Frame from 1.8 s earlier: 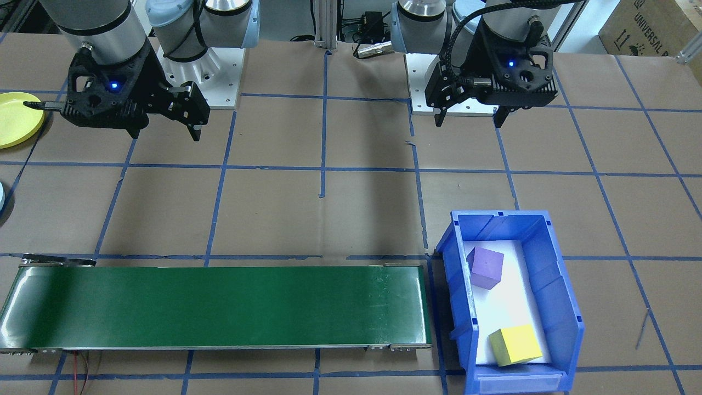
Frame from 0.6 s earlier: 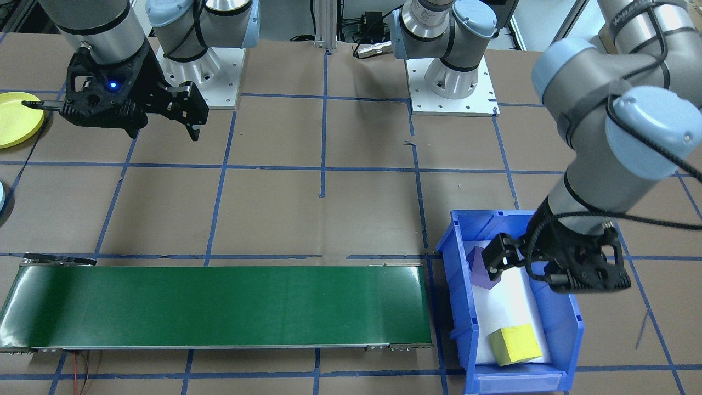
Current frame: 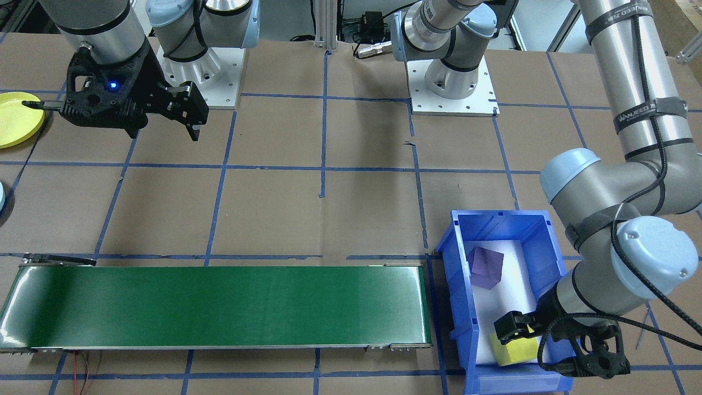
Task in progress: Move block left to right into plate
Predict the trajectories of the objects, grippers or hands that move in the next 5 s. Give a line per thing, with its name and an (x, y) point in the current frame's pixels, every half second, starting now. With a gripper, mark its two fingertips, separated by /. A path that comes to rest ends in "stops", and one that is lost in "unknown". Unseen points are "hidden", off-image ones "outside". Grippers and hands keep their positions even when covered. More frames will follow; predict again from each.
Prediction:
yellow block: (516, 345) (520, 345) (524, 345) (512, 340) (448, 317) (385, 295) (371, 295) (357, 294) (341, 294) (322, 295) (303, 295)
right gripper: (502, 340)/(544, 348) (504, 343)/(547, 349) (506, 345)/(550, 349) (492, 342)/(537, 345) (427, 320)/(470, 323) (365, 298)/(407, 301) (405, 273)/(449, 279) (444, 248)/(491, 257) (473, 231)/(520, 243) (476, 237)/(514, 254) (478, 242)/(507, 265)

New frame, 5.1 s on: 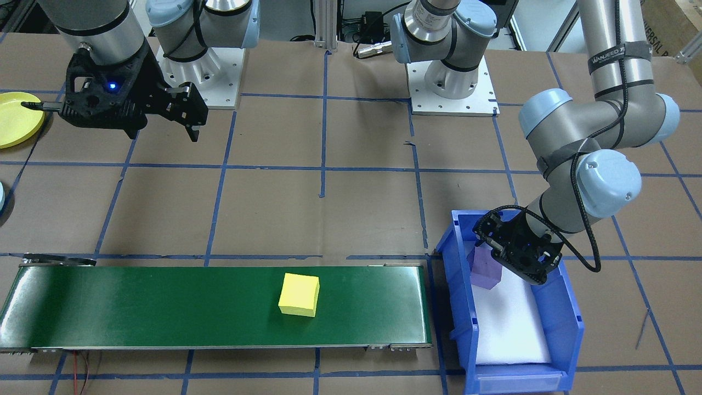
yellow block: (298, 295) (282, 295) (266, 295) (247, 295) (227, 296) (209, 296) (191, 296) (173, 296) (155, 296) (136, 296) (118, 297)
purple block: (485, 267) (485, 271) (485, 275) (486, 278) (489, 279) (494, 280) (499, 282) (485, 285) (439, 291) (399, 296) (387, 296)
left gripper: (194, 140)/(133, 138) (194, 140)/(133, 138) (194, 140)/(133, 138) (194, 140)/(133, 138) (194, 140)/(133, 138) (170, 158)/(108, 154) (142, 178)/(80, 173) (112, 208)/(60, 201) (81, 253)/(56, 244) (55, 291)/(53, 280) (58, 295)/(58, 283)
right gripper: (478, 244)/(506, 268) (476, 253)/(501, 276) (473, 262)/(497, 285) (473, 266)/(498, 287) (477, 265)/(505, 285) (481, 268)/(511, 286) (484, 272)/(517, 287) (469, 278)/(504, 291) (420, 287)/(459, 296) (380, 289)/(423, 295) (385, 251)/(434, 260)

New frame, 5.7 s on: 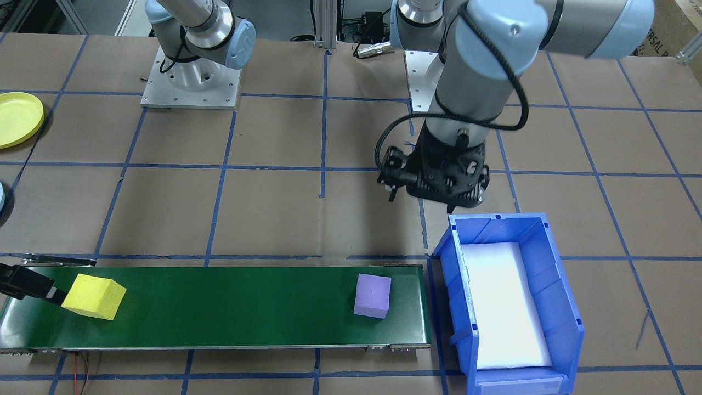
yellow block: (94, 297) (77, 297) (55, 294) (30, 289) (9, 285) hidden hidden (4, 124) (13, 114) stops
purple block: (372, 295) (356, 296) (339, 296) (321, 296) (303, 296) (285, 296) (267, 296) (250, 297) (234, 297) (216, 297) (198, 297)
left gripper: (63, 301)/(64, 286) (67, 304)/(70, 287) (57, 301)/(60, 284) (38, 295)/(41, 280) (22, 290)/(24, 275) outside outside outside (14, 114)/(16, 105) outside outside
right gripper: (391, 201)/(450, 213) (410, 145)/(470, 156) (422, 129)/(482, 137) (429, 136)/(489, 142) (435, 142)/(494, 145) (432, 136)/(490, 140) (430, 129)/(487, 133) (429, 119)/(486, 123) (430, 109)/(487, 112) (434, 99)/(490, 102) (436, 102)/(492, 105)

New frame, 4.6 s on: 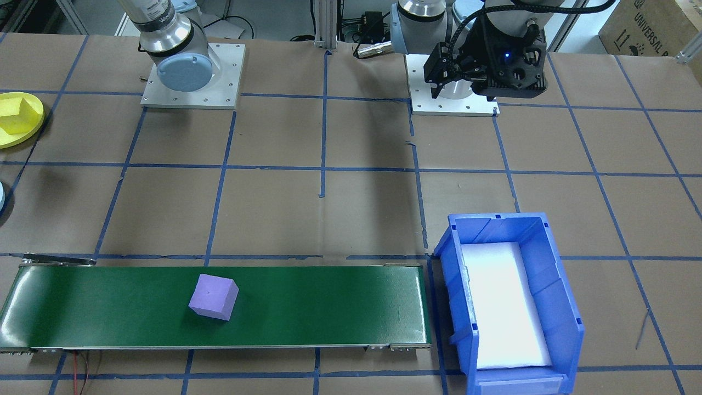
purple block: (214, 297) (196, 297) (178, 297) (160, 297) (142, 297) (123, 297) (105, 297) (87, 297) (68, 297) (50, 297) hidden
left gripper: outside outside outside (22, 279)/(18, 270) (47, 294)/(43, 282) (57, 302)/(52, 289) (65, 305)/(62, 290) (72, 305)/(71, 290) (80, 306)/(80, 290) (70, 303)/(69, 289) outside
right gripper: (434, 98)/(490, 101) (436, 102)/(492, 105) (438, 106)/(494, 110) (439, 109)/(496, 113) (440, 108)/(497, 111) (441, 107)/(499, 109) (444, 111)/(502, 113) (448, 117)/(507, 118) (452, 123)/(511, 123) (449, 124)/(509, 125) (448, 129)/(508, 130)

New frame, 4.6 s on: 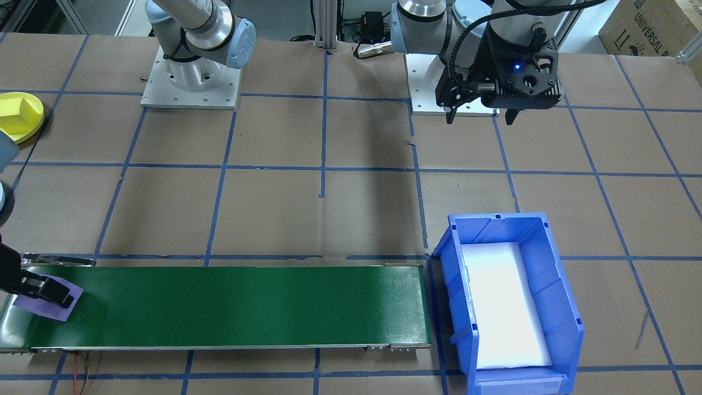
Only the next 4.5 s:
left gripper: (69, 303)/(68, 289) outside outside outside outside outside (48, 184)/(13, 177) (121, 169)/(71, 167) (193, 155)/(128, 157) (192, 154)/(126, 155)

